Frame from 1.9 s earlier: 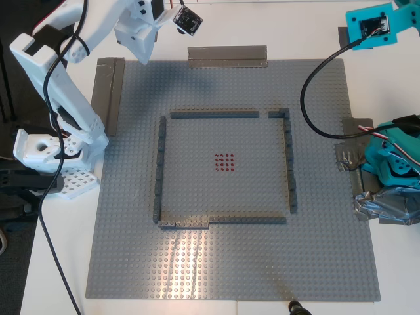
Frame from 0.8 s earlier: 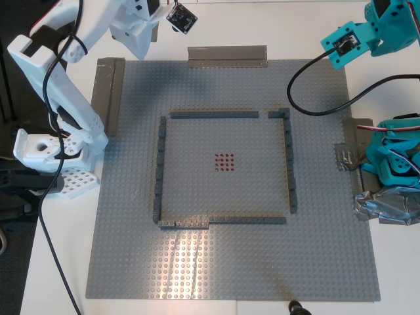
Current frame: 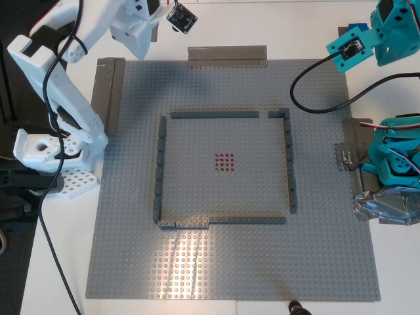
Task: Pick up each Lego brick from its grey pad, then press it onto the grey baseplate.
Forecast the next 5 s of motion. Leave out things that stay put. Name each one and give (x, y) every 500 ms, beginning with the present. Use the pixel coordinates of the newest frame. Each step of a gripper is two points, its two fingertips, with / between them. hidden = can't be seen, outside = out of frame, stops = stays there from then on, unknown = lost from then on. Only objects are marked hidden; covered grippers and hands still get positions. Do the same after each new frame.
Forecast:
white Lego brick: hidden hidden (139, 30) (139, 30) (139, 30) (139, 30) (139, 30) (139, 30) (140, 29) (140, 28) (152, 55)
robot's left gripper: (375, 65)/(375, 64) (378, 65)/(377, 64) (379, 66)/(379, 66) (380, 27)/(380, 27) (380, 10)/(379, 5) (374, 12)/outside (358, 19)/(354, 7) (363, 27)/(358, 13) (363, 30)/(358, 17) stops
robot's right gripper: (141, 62)/(142, 61) (140, 49)/(140, 48) (140, 29)/(140, 29) (138, 18)/(138, 18) (132, 18)/(132, 18) (133, 30)/(135, 23) (139, 24)/(142, 8) (138, 30)/(142, 15) (140, 34)/(143, 22) (140, 33)/(141, 27) (143, 18)/(145, 12)

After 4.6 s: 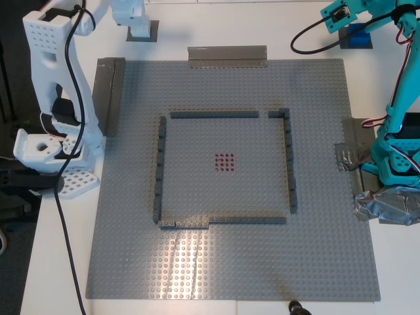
white Lego brick: (140, 28) (155, 62) (170, 97) (185, 132) (198, 141) (211, 151) (224, 160) stops
blue Lego brick: (358, 35) (358, 35) (358, 36) (358, 36) (358, 35) (358, 35) (358, 34) (345, 27) (333, 20) (322, 45) hidden
robot's left gripper: (363, 30)/(358, 17) (363, 31)/(358, 18) (363, 33)/(359, 23) (362, 36)/(359, 27) (362, 36)/(359, 27) (360, 34)/(357, 25) (361, 32)/(359, 27) (359, 3)/outside (338, 17)/(334, 12) (325, 40)/(320, 36) (316, 48)/(311, 44)
robot's right gripper: (140, 32)/(141, 26) (145, 19)/(147, 12) (168, 63)/(174, 58) (174, 126)/(181, 125) (192, 152)/(199, 152) (212, 157)/(219, 157) (215, 159)/(222, 158) (217, 160)/(224, 159) (214, 160)/(221, 160) (215, 161)/(231, 160) (213, 157)/(230, 155)

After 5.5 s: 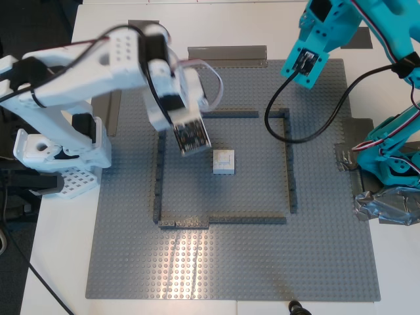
blue Lego brick: hidden hidden (270, 131) (256, 148) (250, 147) hidden hidden (245, 153) (248, 159) (246, 160) (251, 162)
robot's left gripper: (312, 54)/(306, 51) (286, 92)/(279, 90) (272, 131)/(265, 131) (255, 145)/(249, 144) (250, 146)/(243, 145) (247, 148)/(241, 147) (248, 153)/(242, 152) (245, 154)/(239, 153) (246, 159)/(240, 159) (244, 159)/(237, 159) (248, 163)/(242, 163)
robot's right gripper: (190, 130)/(191, 130) (172, 74)/(172, 74) (164, 53)/(164, 52) (164, 47)/(164, 47) (164, 49)/(165, 49) (167, 52)/(167, 52) (162, 58)/(163, 58) stops

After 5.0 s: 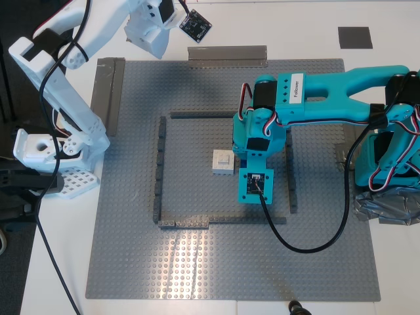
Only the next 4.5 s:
robot's left gripper: (248, 163)/(242, 163) (249, 161)/(242, 161) (246, 161)/(239, 160) (246, 157)/(240, 156) (246, 157)/(239, 156) (246, 157)/(236, 156) (245, 149)/(234, 147) (248, 110)/(238, 107) (296, 52)/(296, 52) (334, 13)/(334, 13)
robot's right gripper: (160, 59)/(160, 59) (160, 59)/(160, 59) (159, 62)/(159, 61) (159, 61)/(159, 60) (157, 61)/(157, 61) (157, 61)/(157, 61) (154, 63)/(155, 63) (154, 63)/(154, 63) stops

